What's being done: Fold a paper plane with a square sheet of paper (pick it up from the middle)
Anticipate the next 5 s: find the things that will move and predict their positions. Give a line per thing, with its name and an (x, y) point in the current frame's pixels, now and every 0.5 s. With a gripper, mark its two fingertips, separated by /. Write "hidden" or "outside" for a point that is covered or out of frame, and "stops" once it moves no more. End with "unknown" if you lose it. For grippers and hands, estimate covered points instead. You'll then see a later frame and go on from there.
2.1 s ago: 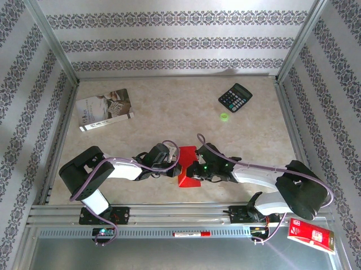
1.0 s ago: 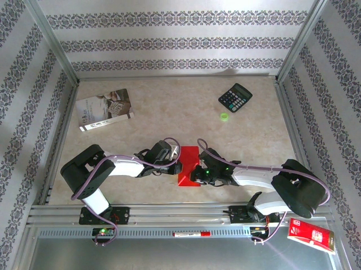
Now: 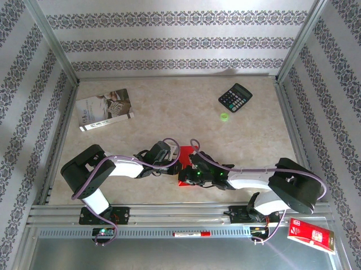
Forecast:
robot's right gripper: (178, 178)/(178, 178) (178, 180)/(178, 180) (179, 182)/(179, 182) (178, 184)/(179, 184) (180, 181)/(180, 181) (182, 179)/(182, 179) (181, 182)/(181, 182) (183, 176)/(183, 176) (190, 168)/(190, 168) (191, 169)/(191, 169) (192, 170)/(192, 170)

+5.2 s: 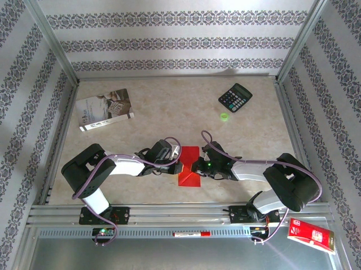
robot's left gripper: (182, 168)/(182, 168) (176, 163)/(181, 164) (180, 179)/(180, 179) (182, 180)/(182, 180) stops
robot's right gripper: (192, 170)/(192, 170) (192, 170)/(192, 170) (192, 170)/(192, 170) (192, 170)/(192, 170) (192, 170)/(192, 170) (190, 169)/(191, 169) (184, 175)/(184, 176) (183, 177)/(183, 177) (190, 172)/(190, 172) (198, 166)/(198, 166) (197, 163)/(197, 163)

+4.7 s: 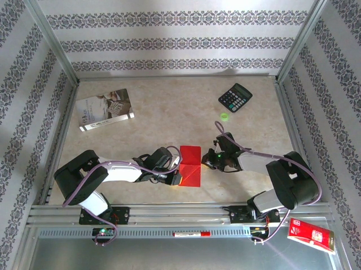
robot's left gripper: (180, 182)/(180, 182) (180, 182)/(180, 182) (180, 182)/(180, 182) (180, 182)/(180, 182) (180, 182)/(180, 182) (178, 177)/(183, 178) (183, 162)/(183, 162) (183, 167)/(183, 167) stops
robot's right gripper: (202, 163)/(202, 163) (191, 171)/(191, 171) (184, 176)/(184, 176) (188, 174)/(188, 174) (198, 167)/(198, 167) (208, 158)/(209, 159) (203, 166)/(213, 168) (195, 180)/(204, 183) (192, 183)/(199, 185) (194, 183)/(199, 185) (195, 180)/(198, 182)

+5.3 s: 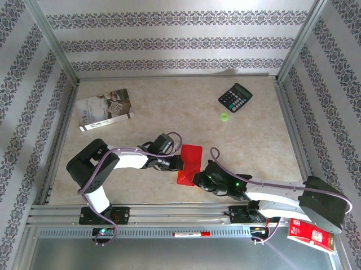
red folded paper: (190, 166) (195, 158) (199, 151) (204, 143) (193, 161) (182, 168) (180, 167) stops
robot's left gripper: (183, 168)/(183, 168) (183, 168)/(183, 168) (182, 168)/(182, 168) (164, 140)/(169, 137) (152, 142)/(157, 139) (167, 150)/(171, 147) (177, 155)/(181, 153) (175, 160)/(179, 158) stops
robot's right gripper: (194, 180)/(197, 182) (195, 182)/(198, 183) (198, 178)/(198, 178) (206, 155)/(206, 155) (187, 177)/(187, 177) (177, 183)/(177, 183) (175, 184)/(176, 183) (173, 184)/(175, 183) (176, 181)/(176, 181) (180, 175)/(181, 175) (184, 173)/(184, 173)

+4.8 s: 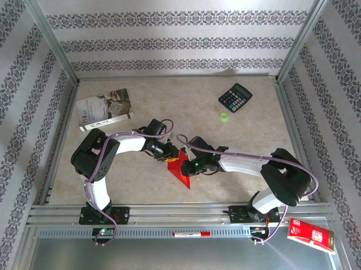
robot's left gripper: (175, 160)/(179, 158) (175, 159)/(179, 158) (175, 159)/(179, 158) (175, 159)/(179, 158) (175, 159)/(179, 158) (176, 160)/(179, 159) (176, 160)/(179, 158) (176, 160)/(179, 158) (176, 157)/(181, 155) (171, 160)/(174, 159) (179, 168)/(179, 168)

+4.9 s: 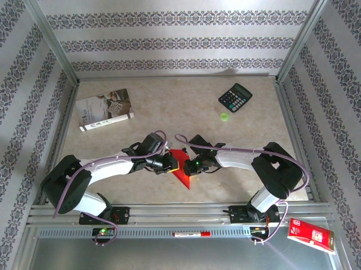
robot's left gripper: (178, 168)/(179, 168) (180, 168)/(181, 168) (180, 169)/(181, 169) (178, 172)/(179, 172) (176, 173)/(178, 173) (171, 172)/(174, 171) (180, 179)/(180, 179) (182, 181)/(183, 181) (183, 181)/(184, 181) (185, 180)/(186, 179) (182, 176)/(183, 176)

